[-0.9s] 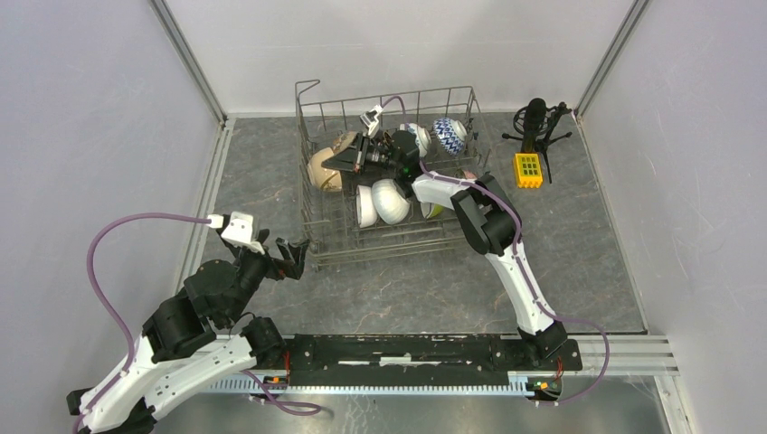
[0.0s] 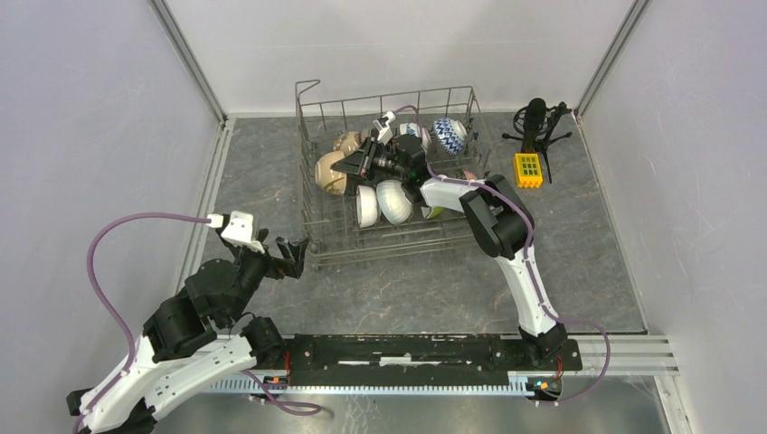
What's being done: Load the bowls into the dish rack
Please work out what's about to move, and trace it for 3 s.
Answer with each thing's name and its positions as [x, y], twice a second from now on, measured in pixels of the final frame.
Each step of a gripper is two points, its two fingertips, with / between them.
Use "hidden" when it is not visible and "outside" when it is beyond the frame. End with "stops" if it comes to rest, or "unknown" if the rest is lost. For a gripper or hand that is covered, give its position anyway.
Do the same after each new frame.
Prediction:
robot's right gripper: [335, 165]/[336, 166] [340, 167]/[342, 168] [344, 168]/[347, 169] [358, 166]/[363, 167] [369, 160]/[377, 161] [387, 134]/[412, 125] [430, 173]/[460, 160]

